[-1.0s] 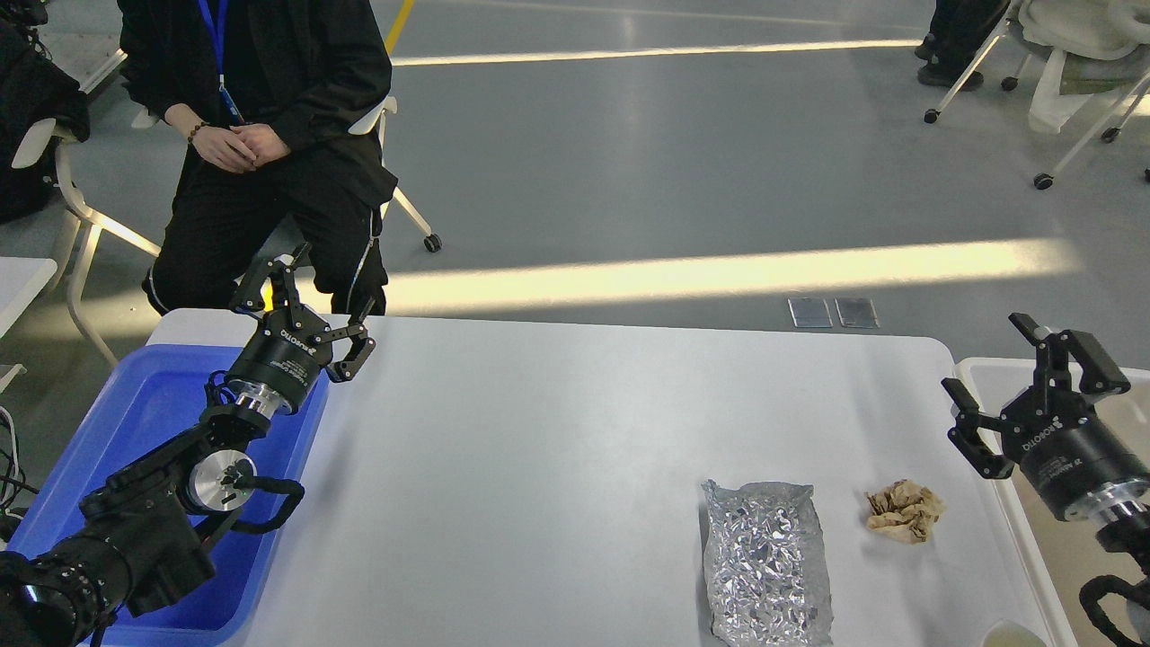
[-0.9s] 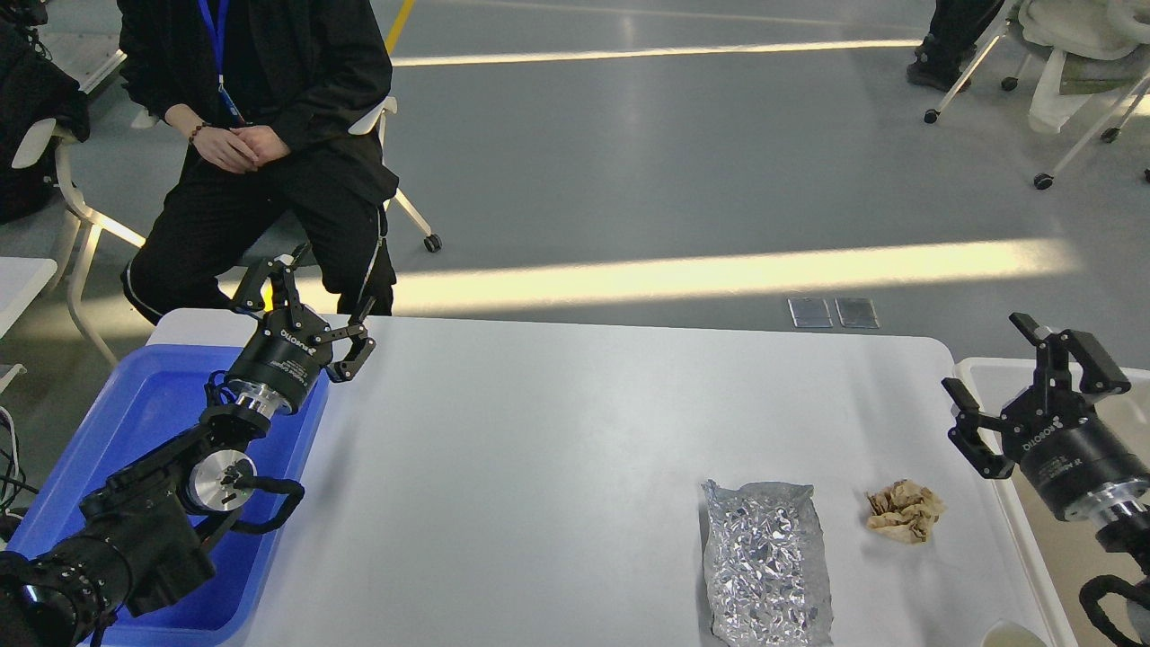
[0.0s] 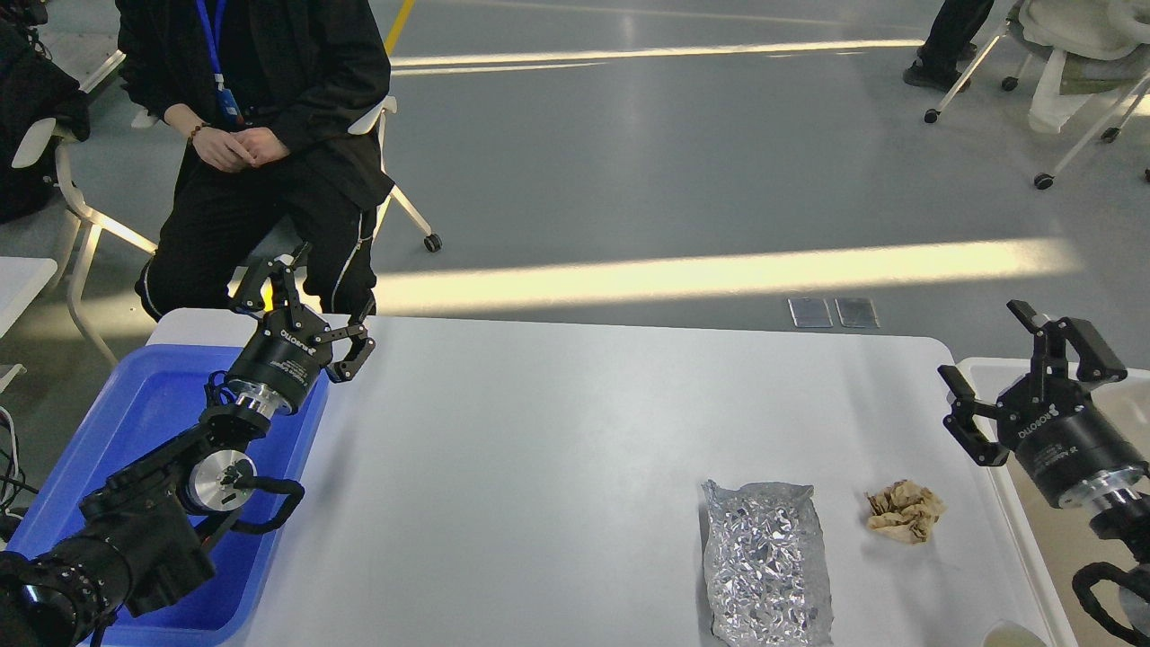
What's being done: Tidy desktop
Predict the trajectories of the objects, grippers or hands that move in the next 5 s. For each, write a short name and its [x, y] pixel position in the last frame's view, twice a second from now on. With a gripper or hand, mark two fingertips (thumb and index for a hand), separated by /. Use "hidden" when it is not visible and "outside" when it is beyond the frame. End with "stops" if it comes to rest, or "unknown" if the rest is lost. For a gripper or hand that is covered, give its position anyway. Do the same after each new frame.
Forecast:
hand on the left: [246, 144]/[253, 162] [241, 144]/[250, 164] [236, 143]/[246, 165] [241, 139]/[249, 160] [239, 141]/[247, 160] [243, 144]/[252, 162] [245, 145]/[254, 165] [245, 143]/[255, 162] [242, 137]/[253, 155] [239, 133]/[252, 151] [227, 122]/[238, 140]
hand on the right: [232, 133]/[237, 158] [223, 132]/[232, 158] [216, 131]/[229, 158] [224, 128]/[233, 153] [223, 130]/[230, 155] [228, 133]/[236, 158] [230, 134]/[237, 160] [229, 132]/[237, 157] [226, 127]/[235, 152] [225, 123]/[232, 146] [212, 111]/[220, 135]
robot's right gripper: [1029, 299]/[960, 355] [990, 299]/[923, 355] [990, 292]/[927, 351] [1005, 292]/[979, 366] [992, 395]/[1020, 458] [989, 502]/[1039, 543] [988, 602]/[1048, 626] outside/[1063, 642] [1005, 645]/[1071, 639] [1003, 634]/[1003, 634] [1003, 633]/[1003, 633]

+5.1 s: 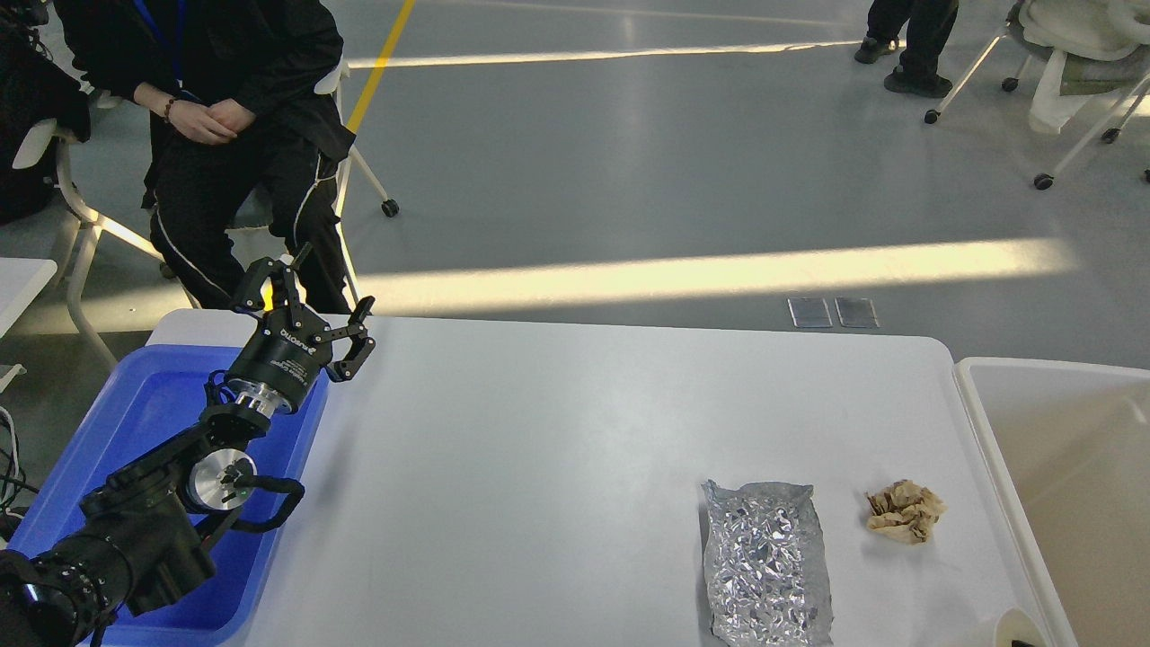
white paper cup: [1003, 638] [1051, 608] [1095, 520] [1114, 457] hidden hidden hidden hidden hidden [1137, 501] hidden
robot's right gripper: [1006, 631]/[1006, 631] [1074, 572]/[1074, 572] [1130, 484]/[1130, 484] outside outside outside outside outside outside outside outside

